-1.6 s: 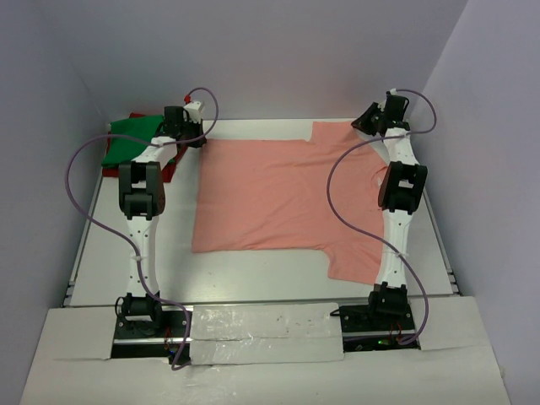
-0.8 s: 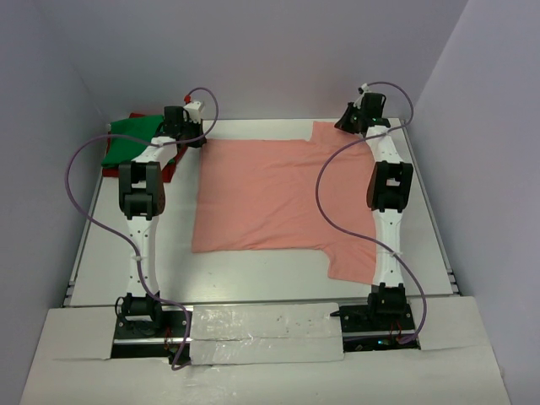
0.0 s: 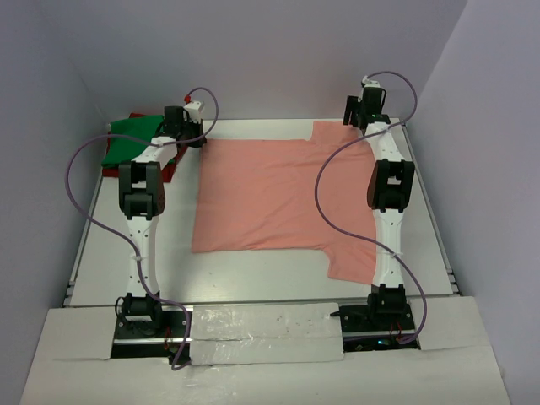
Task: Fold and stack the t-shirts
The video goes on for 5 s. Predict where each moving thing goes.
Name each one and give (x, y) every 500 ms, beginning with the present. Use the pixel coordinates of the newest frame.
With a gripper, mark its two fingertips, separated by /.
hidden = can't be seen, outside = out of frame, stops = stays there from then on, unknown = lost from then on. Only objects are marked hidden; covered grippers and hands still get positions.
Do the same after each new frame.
right gripper: (343, 124)/(354, 127) (345, 124)/(354, 126) (347, 124)/(355, 126) (349, 124)/(356, 126) (351, 124)/(357, 126) (352, 124)/(358, 126) (354, 124)/(359, 126) (356, 124)/(360, 126) (356, 131)/(359, 133) (353, 143)/(357, 146) (351, 146)/(356, 149)

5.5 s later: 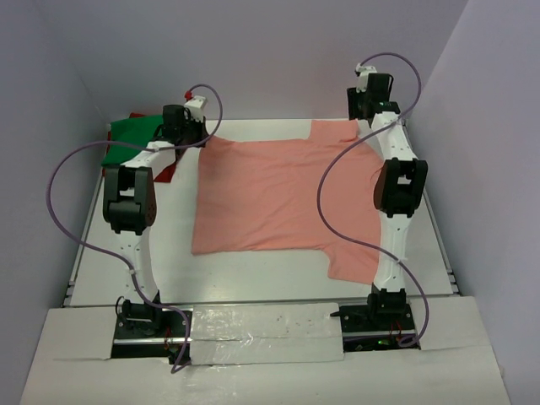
salmon pink t-shirt: (297, 198) (297, 198) (297, 198) (297, 198) (297, 198) (297, 198) (297, 199) (298, 201) (301, 207) (301, 210) (301, 214)
left gripper: (208, 139)/(205, 143) (209, 147)/(206, 151) (209, 147)/(206, 151) (208, 148)/(205, 153) (207, 150)/(204, 154) (206, 152)/(203, 156) (204, 152)/(201, 156) (202, 153)/(198, 157) (202, 167)/(199, 172) (205, 169)/(199, 176) (207, 170)/(199, 178)
right gripper: (349, 119)/(361, 119) (347, 141)/(357, 140) (347, 142)/(357, 140) (345, 142)/(354, 140) (345, 144)/(352, 141) (347, 147)/(351, 146) (352, 148)/(355, 148) (358, 148)/(361, 149) (362, 153)/(366, 154) (361, 156)/(369, 155) (359, 157)/(372, 156)

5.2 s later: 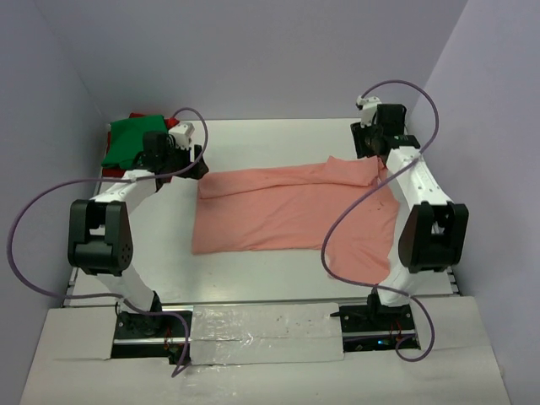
left gripper: (208, 170)/(199, 179) (210, 170)/(201, 177) (208, 176)/(198, 183) (198, 196)/(181, 206) (188, 228)/(169, 237) (188, 243)/(173, 247) (193, 248)/(184, 247) (195, 251)/(185, 249) (196, 247)/(188, 247) (196, 244)/(184, 244) (191, 208)/(175, 212)
right gripper: (358, 158)/(373, 156) (347, 152)/(362, 150) (344, 167)/(360, 165) (357, 194)/(371, 191) (366, 227)/(380, 223) (371, 239)/(384, 235) (373, 238)/(387, 233) (375, 235)/(389, 230) (375, 235)/(389, 230) (375, 234)/(388, 230) (369, 228)/(383, 224)

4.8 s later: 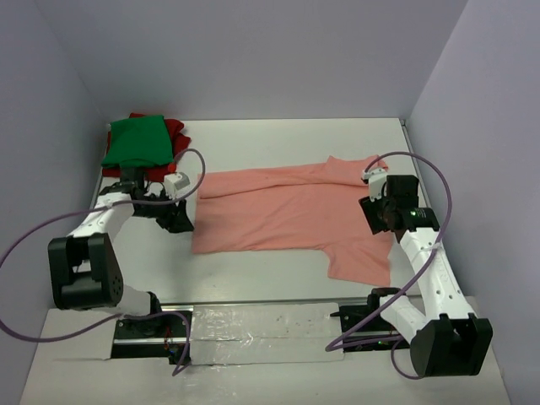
left gripper: (194, 229)/(175, 232) (187, 186)/(174, 192) (203, 170)/(190, 175) (206, 180)/(193, 183) (206, 187)/(198, 188) (204, 190)/(199, 191) (206, 204)/(194, 206) (211, 219)/(193, 221) (210, 215)/(193, 218) (205, 207)/(191, 212) (208, 215)/(194, 217)
right gripper: (374, 234)/(387, 230) (365, 222)/(379, 219) stops

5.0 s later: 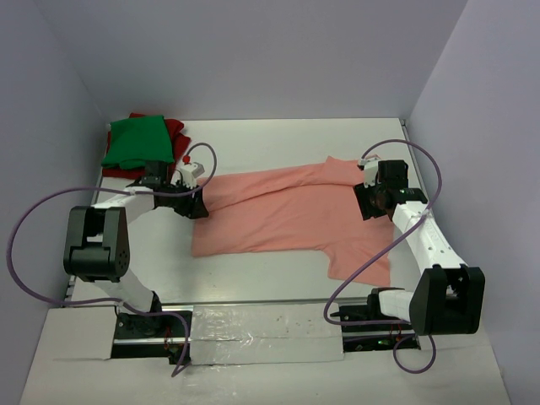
left gripper: (208, 215)/(194, 218) (207, 210)/(193, 214) (209, 210)/(195, 214) (207, 211)/(199, 214) (204, 210)/(200, 212) (202, 197)/(198, 199) (200, 200)/(196, 202) (202, 200)/(193, 205) (203, 194)/(190, 203) (200, 177)/(190, 192) (201, 179)/(191, 193)
right gripper: (364, 219)/(378, 216) (364, 220)/(378, 216) (364, 220)/(378, 216) (364, 220)/(378, 216) (364, 220)/(378, 216) (364, 220)/(378, 216) (364, 220)/(378, 216) (361, 208)/(376, 203) (354, 184)/(370, 180) (327, 157)/(345, 150) (308, 173)/(327, 165)

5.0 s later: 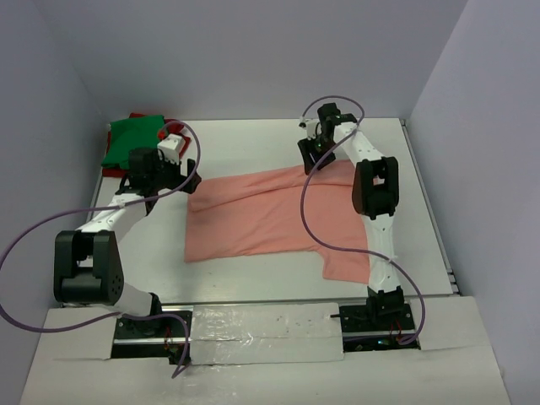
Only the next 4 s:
right gripper: (307, 174)/(326, 165) (309, 168)/(325, 161) (310, 162)/(325, 157) (313, 160)/(325, 156) (317, 163)/(326, 161) (321, 166)/(326, 165) (327, 166)/(331, 165) (328, 180)/(332, 179) (320, 208)/(325, 206)

